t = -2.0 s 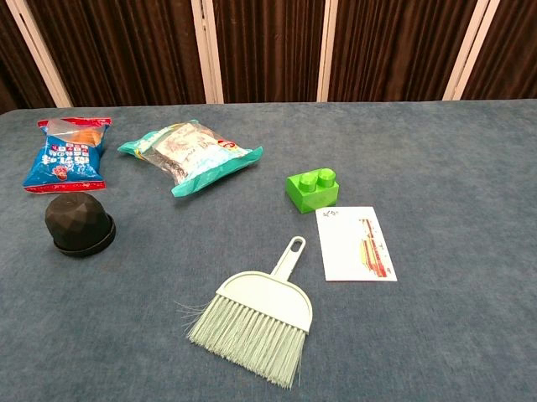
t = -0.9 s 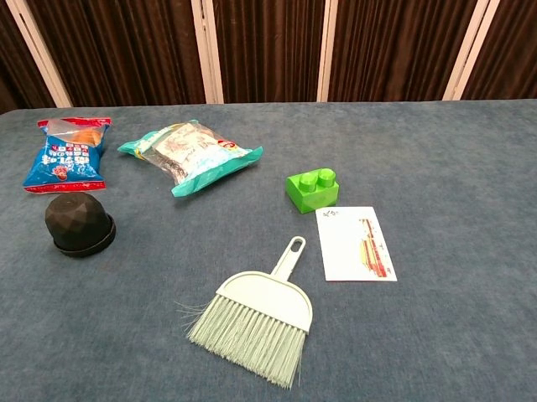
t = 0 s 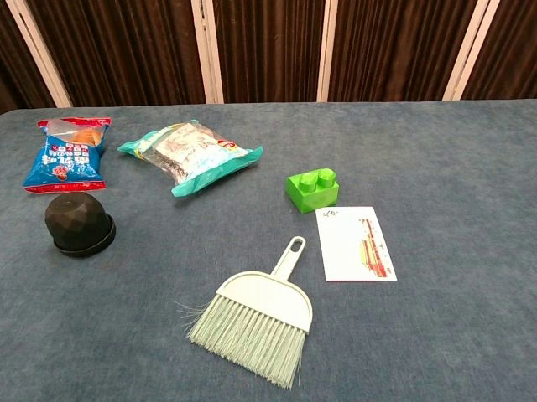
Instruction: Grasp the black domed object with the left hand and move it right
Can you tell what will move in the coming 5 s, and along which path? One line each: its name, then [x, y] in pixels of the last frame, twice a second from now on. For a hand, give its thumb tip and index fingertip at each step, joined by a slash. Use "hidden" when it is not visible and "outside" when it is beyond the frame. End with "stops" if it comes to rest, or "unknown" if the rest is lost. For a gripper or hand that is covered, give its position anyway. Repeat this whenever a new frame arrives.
black faceted dome cup: [78, 221] [78, 221] [78, 221] [78, 221] [78, 221] [78, 221] [80, 221] [80, 221] [76, 205] [68, 120] [57, 2]
black round dice tray: [85, 234] [85, 234] [85, 234] [85, 234] [85, 234] [85, 234] [86, 234] [86, 234] [84, 217] [84, 137] [71, 14]
robot hand with orange fingertips: outside outside [14, 229]/[18, 142] [40, 244]/[46, 163] [61, 258]/[67, 180] [79, 260]/[85, 182] [88, 262]/[93, 185] [86, 257]/[90, 184] [83, 239]/[85, 166] [81, 159]/[86, 85] [65, 34]/[55, 0]

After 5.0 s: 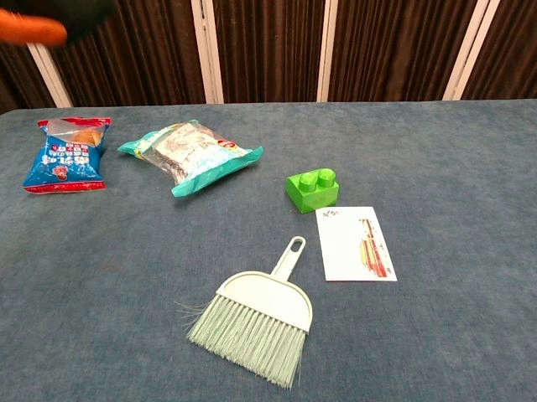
black faceted dome cup: [57, 2] [49, 68] [67, 44] [42, 27] hidden [87, 49] [52, 23] [47, 94] [77, 163] [90, 189] [95, 207]
black round dice tray: [71, 14] [64, 85] [82, 61] [57, 44] hidden [102, 67] [65, 34] [60, 112] [87, 178] [97, 203] [102, 220]
robot hand with orange fingertips: [65, 34]/[55, 0] [66, 110]/[55, 35] [81, 86]/[68, 12] [45, 52]/[31, 0] [21, 16]/[9, 0] [67, 56]/[53, 7] [69, 52]/[57, 7] [56, 136]/[48, 60] [86, 198]/[79, 134] [96, 223]/[91, 163] [99, 240]/[98, 180]

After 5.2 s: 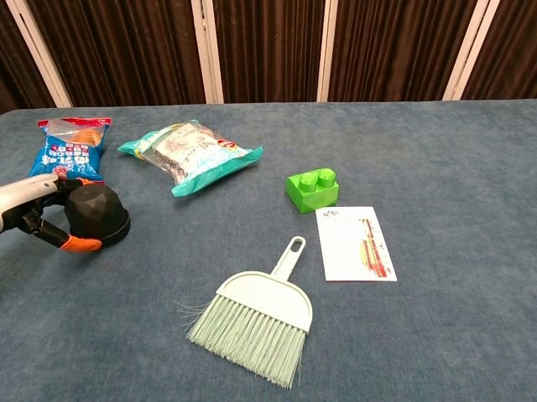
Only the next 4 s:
black faceted dome cup: [96, 213] [100, 207] [100, 205] [103, 189] [121, 163] [153, 179] [166, 209] [165, 215] [165, 216]
robot hand with orange fingertips: [100, 245]/[99, 185] [91, 228]/[101, 172] [89, 217]/[99, 166] [90, 192]/[101, 150] [106, 166]/[118, 124] [141, 180]/[153, 140] [157, 212]/[170, 171] [155, 220]/[168, 163] [146, 218]/[158, 139]

